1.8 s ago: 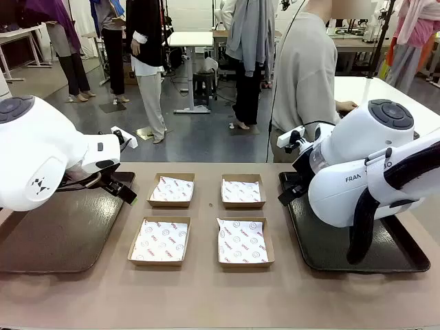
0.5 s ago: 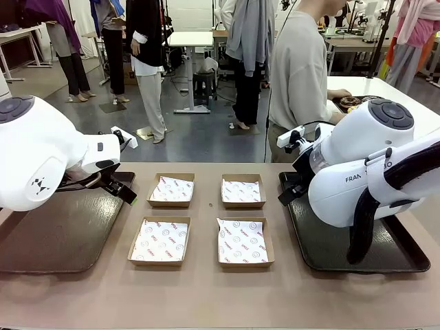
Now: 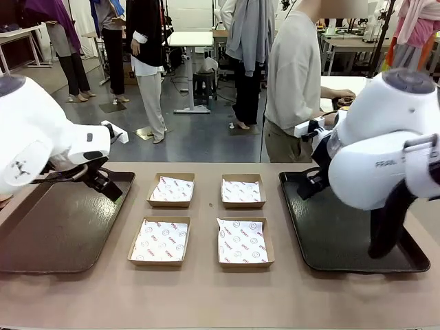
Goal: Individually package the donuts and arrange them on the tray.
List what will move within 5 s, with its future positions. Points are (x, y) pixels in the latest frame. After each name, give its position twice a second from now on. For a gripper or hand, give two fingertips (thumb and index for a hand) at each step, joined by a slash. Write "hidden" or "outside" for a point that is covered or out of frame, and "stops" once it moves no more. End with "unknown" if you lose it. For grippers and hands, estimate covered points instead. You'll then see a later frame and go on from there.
small black serving tray: (357, 108) (342, 117) (298, 122) (246, 121) (213, 123) (204, 128) (200, 131) (196, 134) (196, 134) (201, 131) (209, 127)
yellow sprinkled donut: (349, 111) (324, 114) (280, 114) (233, 110) (205, 110) (197, 114) (189, 117) (183, 120) (182, 121) (187, 118) (195, 114)
red glazed donut: hidden (350, 120) (293, 123) (234, 119) (198, 120) (188, 126) (184, 131) (180, 135) (180, 136) (185, 132) (193, 128)
chocolate donut with purple and white sprinkles: hidden (358, 113) (314, 121) (261, 121) (225, 122) (218, 128) (215, 131) (213, 134) (213, 134) (217, 131) (224, 127)
dark chocolate donut with colored sprinkles: (347, 102) (338, 108) (304, 113) (261, 113) (234, 114) (228, 119) (221, 120) (217, 122) (216, 123) (220, 120) (228, 116)
hand on the left: (337, 118)/(338, 124) (321, 122)/(316, 129) (264, 118)/(258, 125) (211, 112)/(205, 117) (178, 111)/(174, 115) (165, 116)/(161, 121) (156, 121)/(151, 126) (149, 125)/(145, 130) (149, 126)/(145, 131) (154, 122)/(150, 128) (163, 118)/(159, 124)
hand on the right: (348, 97)/(356, 97) (355, 105)/(362, 105) (326, 116)/(332, 119) (284, 119)/(289, 125) (257, 121)/(261, 127) (253, 125)/(257, 133) (249, 126)/(253, 133) (245, 128)/(250, 134) (245, 128)/(249, 134) (248, 125)/(253, 131) (254, 122)/(259, 127)
robot's left gripper: (119, 201)/(96, 185) (99, 205)/(74, 191) (93, 206)/(66, 193) (98, 195)/(72, 200) (69, 141)/(65, 177) (29, 142)/(32, 181) (21, 152)/(23, 190) stops
robot's right gripper: (328, 184)/(302, 198) (365, 204)/(333, 218) (370, 207)/(338, 221) (363, 210)/(337, 206) (396, 201)/(401, 167) (428, 219)/(433, 184) (430, 222)/(434, 187) (431, 222)/(435, 187) (431, 222)/(435, 187) (431, 222)/(435, 187) (397, 208)/(390, 174)

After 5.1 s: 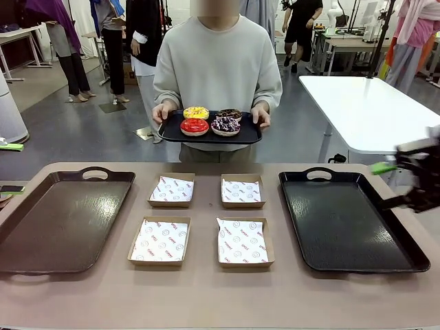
paper-lined cardboard box: (245, 242) (245, 242) (245, 242) (245, 242) (245, 242) (245, 242) (245, 242) (245, 242) (245, 242) (244, 241) (244, 218)
robot's right gripper: (380, 205)/(368, 172) (324, 219)/(292, 198) (306, 241)/(270, 232) (301, 259)/(265, 254) (301, 259)/(265, 254) (301, 258)/(265, 254) (290, 248)/(253, 245) (281, 243)/(255, 241) (271, 243)/(262, 243) (268, 243)/(266, 242) (265, 238)/(264, 238)

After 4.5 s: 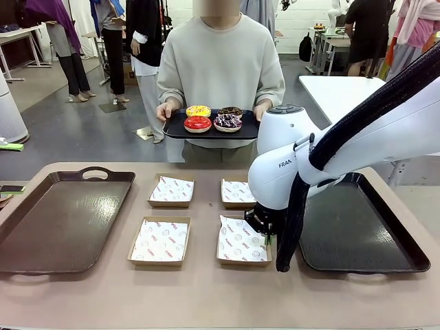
small black serving tray: (212, 124) (213, 125) (213, 127) (212, 128) (211, 129) (211, 130) (211, 133) (213, 133) (211, 133) (206, 133) (203, 132)
yellow sprinkled donut: (198, 112) (198, 113) (199, 114) (198, 115) (196, 113) (200, 112) (223, 137) (235, 154) (236, 157) (237, 158) (248, 158)
red glazed donut: (197, 124) (197, 126) (197, 127) (196, 129) (195, 130) (195, 132) (194, 134) (196, 135) (196, 134) (190, 134) (187, 132)
chocolate donut with purple and white sprinkles: (228, 123) (228, 124) (228, 126) (226, 127) (225, 129) (225, 131) (224, 132) (226, 133) (226, 132) (221, 132) (218, 131)
dark chocolate donut with colored sprinkles: (230, 113) (230, 115) (230, 116) (229, 117) (228, 118) (228, 120) (228, 121) (229, 121) (228, 122) (223, 122) (220, 122)
paper-lined cardboard box: (244, 241) (244, 218) (243, 196) (241, 171) (237, 156) (236, 157) (236, 157) (236, 158) (236, 159) (238, 159) (251, 159)
hand on the left: (168, 117)/(164, 122) (169, 116)/(164, 123) (171, 116)/(164, 124) (187, 112)/(179, 121) (207, 105)/(200, 113) (209, 104)/(206, 112) (234, 125)/(234, 135) (248, 141)/(248, 155) (181, 126)/(172, 138) (160, 125)/(152, 132) (157, 125)/(152, 130)
hand on the right: (258, 119)/(263, 124) (259, 120)/(263, 125) (259, 121)/(263, 127) (258, 122)/(262, 128) (257, 124)/(261, 129) (257, 125)/(261, 130) (257, 126)/(261, 132) (258, 126)/(262, 132) (257, 126)/(261, 132) (253, 126)/(257, 132) (249, 126)/(254, 132)
robot's left gripper: (23, 151)/(25, 189) (23, 151)/(25, 189) (23, 151)/(25, 189) (23, 151)/(25, 189) (23, 151)/(25, 189) (23, 151)/(25, 189) (23, 151)/(25, 189) (23, 151)/(25, 189) (23, 151)/(25, 189) (23, 151)/(25, 189) (45, 148)/(37, 184)
robot's right gripper: (268, 243)/(266, 242) (265, 238)/(264, 238) (266, 194)/(266, 194) (263, 164)/(263, 164) (260, 154)/(260, 154) (260, 154)/(259, 154) (260, 154)/(260, 154) (260, 154)/(260, 154) (260, 154)/(260, 154) (260, 154)/(260, 154) (271, 153)/(271, 153)

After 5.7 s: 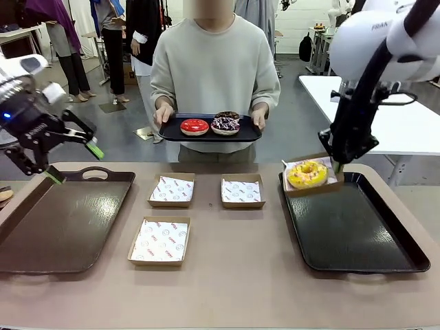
yellow sprinkled donut: (307, 175) (315, 191) (315, 191) (315, 191) (315, 192) (316, 196) (320, 211) (323, 223) (324, 227) (324, 234) (325, 236)
paper-lined cardboard box: (313, 175) (320, 191) (320, 191) (320, 191) (321, 192) (322, 195) (325, 209) (328, 222) (330, 226) (331, 234) (331, 235)
hand on the left: (164, 121)/(159, 126) (172, 120)/(168, 124) stops
robot's left gripper: (99, 157)/(65, 180) (129, 188)/(91, 201) (142, 216)/(105, 225) (154, 234)/(117, 238) (153, 233)/(116, 237) (153, 233)/(116, 237) (149, 238)/(114, 240) (152, 240)/(117, 240) (154, 240)/(120, 241) (154, 241)/(120, 241) (151, 243)/(126, 243)
robot's right gripper: (336, 170)/(336, 170) (345, 189)/(344, 189) (344, 188)/(343, 188) (344, 188)/(343, 188) (344, 188)/(343, 188) (344, 190)/(343, 190) (348, 205)/(348, 205) (350, 216)/(349, 216) (352, 221)/(351, 221) (352, 230)/(352, 230) (355, 232)/(349, 231)

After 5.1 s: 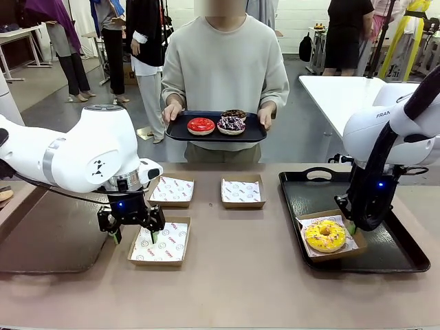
red glazed donut: (201, 126) (200, 126) (200, 126) (200, 125) (201, 125) (201, 124) (201, 128) (200, 127) (193, 119) (184, 146) (178, 158)
paper-lined cardboard box: (160, 241) (160, 241) (161, 241) (164, 224) (168, 196) (172, 168) (175, 158) stops
hand on the left: (173, 119)/(168, 123) (172, 119)/(168, 123) (172, 118)/(168, 122) (173, 117)/(168, 122) (174, 116)/(168, 121) (175, 114)/(168, 120) (186, 112)/(179, 120) (213, 124)/(209, 130) (209, 116)/(204, 120) (203, 139)/(198, 147) (194, 142)/(186, 150)
robot's left gripper: (150, 243)/(127, 243) (149, 241)/(131, 241) (142, 241)/(140, 241) (141, 239)/(141, 239) (139, 196)/(138, 196) (149, 166)/(148, 166) (152, 156)/(151, 156) stops
robot's right gripper: (361, 232)/(343, 230) (365, 231)/(340, 228) (370, 229)/(336, 226) (373, 225)/(337, 219) (399, 188)/(373, 162) (434, 200)/(427, 167) outside outside stops

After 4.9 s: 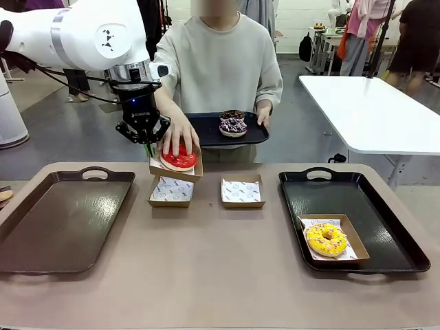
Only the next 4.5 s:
small black serving tray: (219, 129) (213, 130) (209, 130) (208, 129) (211, 128) (213, 127) stops
red glazed donut: (178, 157) (180, 158) (179, 158) (163, 155) (125, 153) (98, 174) (88, 181) (80, 189) (71, 199) (63, 208)
chocolate donut with purple and white sprinkles: (233, 128) (227, 129) (223, 129) (223, 128) (225, 126) (227, 125) stops
dark chocolate donut with colored sprinkles: (232, 117) (228, 118) (224, 119) (223, 119) (226, 118) (228, 117) stops
paper-lined cardboard box: (176, 160) (176, 160) (174, 159) (156, 155) (115, 153) (86, 174) (77, 182) (69, 190) (61, 199) (52, 209)
hand on the left: (198, 145)/(189, 153) (179, 132)/(173, 139) (164, 122)/(159, 127) (162, 122)/(157, 126) (164, 121)/(159, 126) (167, 119)/(163, 124) (168, 118)/(164, 123) stops
hand on the right: (259, 124)/(265, 128) (255, 125)/(260, 129) (251, 126)/(256, 130) (251, 126)/(256, 129) (253, 124)/(259, 128) (255, 124)/(261, 127) stops
robot's left gripper: (152, 156)/(152, 156) (152, 156)/(152, 156) (152, 156)/(152, 156) (136, 148)/(136, 148) (88, 148)/(88, 148) (62, 172)/(62, 172) (53, 178)/(53, 178) (53, 178)/(53, 178) (42, 185)/(42, 185) (28, 202)/(28, 202)
robot's right gripper: outside outside outside (408, 188)/(403, 161) (344, 155)/(327, 133) (306, 164)/(283, 150) (300, 173)/(276, 161) (301, 171)/(277, 159) (288, 172)/(262, 166) (274, 179)/(247, 176)

